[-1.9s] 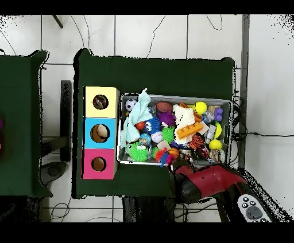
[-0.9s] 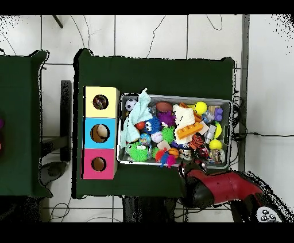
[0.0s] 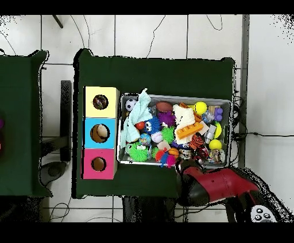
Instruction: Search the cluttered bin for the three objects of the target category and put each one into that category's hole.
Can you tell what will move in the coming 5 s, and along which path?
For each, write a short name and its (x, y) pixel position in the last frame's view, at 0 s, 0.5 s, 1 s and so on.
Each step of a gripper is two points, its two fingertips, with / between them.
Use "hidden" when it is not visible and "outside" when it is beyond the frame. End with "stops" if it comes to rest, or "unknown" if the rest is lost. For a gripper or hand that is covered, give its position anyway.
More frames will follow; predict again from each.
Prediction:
gripper: (184, 156)/(193, 153) (184, 157)/(193, 154) (187, 158)/(195, 154) (193, 158)/(201, 154) (196, 157)/(204, 154) (201, 158)/(209, 154) (204, 157)/(211, 153) (206, 157)/(214, 153) (207, 158)/(214, 154) stops

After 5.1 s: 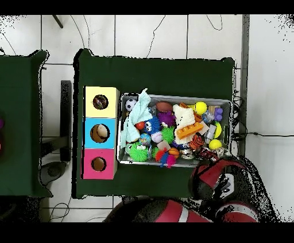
gripper: (209, 159)/(215, 154) (206, 157)/(213, 153) (206, 157)/(213, 153) (213, 154)/(213, 154) (213, 154)/(213, 154) (211, 154)/(211, 154) (212, 156)/(212, 156) (212, 160)/(212, 160) (210, 159)/(210, 159) (205, 159)/(205, 159) (200, 162)/(200, 162)

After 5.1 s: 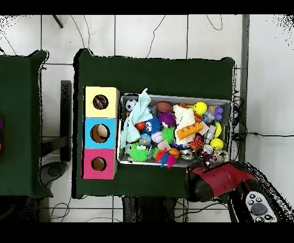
gripper: (200, 161)/(200, 161) (204, 160)/(204, 160) (212, 160)/(212, 160) (215, 159)/(215, 159) (216, 159)/(216, 158) (214, 158)/(221, 154) (214, 158)/(221, 154) (215, 158)/(221, 155) (220, 156)/(220, 156) (219, 156)/(219, 156) (216, 157)/(216, 157)

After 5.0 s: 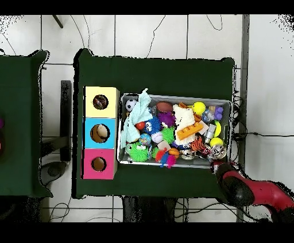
multicolored polka-dot wrapper: (217, 153) (214, 149) (212, 146) (208, 143) (208, 140) (212, 133) (217, 130) (217, 133) (208, 139) (193, 143) (186, 144)
silver-topped drink can: (204, 154) (202, 152) (198, 152) (197, 155) (203, 155) (209, 156) (211, 156) stops
gripper: (216, 157)/(216, 157) (209, 151)/(209, 151) (199, 146)/(199, 146) (201, 142)/(201, 142) (203, 138)/(203, 138) (210, 135)/(210, 135) (218, 132)/(218, 132) (217, 137)/(217, 137) (210, 145)/(210, 145) (188, 148)/(188, 148) (184, 151)/(184, 151)

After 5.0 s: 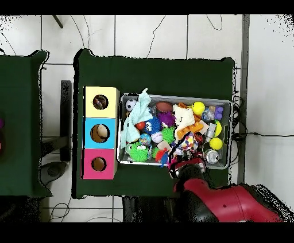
multicolored polka-dot wrapper: (187, 144) (182, 146) (166, 148) (150, 149) (141, 145) (133, 137) (116, 136) (105, 135) (102, 132) (103, 129) (104, 129)
gripper: (184, 151)/(184, 151) (180, 153)/(180, 153) (162, 154)/(162, 154) (145, 158)/(145, 158) (139, 151)/(139, 151) (128, 144)/(128, 144) (112, 142)/(112, 142) (98, 144)/(98, 144) (98, 140)/(98, 140) (101, 137)/(101, 137) (102, 136)/(102, 136)

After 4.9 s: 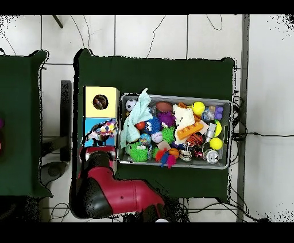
multicolored polka-dot wrapper: (104, 129) (101, 129) (98, 125) (96, 116) (100, 105) (103, 103) (103, 103) (101, 101) (99, 99) (101, 99) (103, 101)
gripper: (102, 136)/(102, 136) (98, 134)/(98, 134) (92, 132)/(92, 132) (92, 123)/(92, 123) (96, 112)/(96, 112) (103, 108)/(103, 108) (107, 108)/(107, 108) (101, 106)/(101, 106) (97, 101)/(97, 101) (109, 102)/(109, 102) (109, 102)/(109, 102)

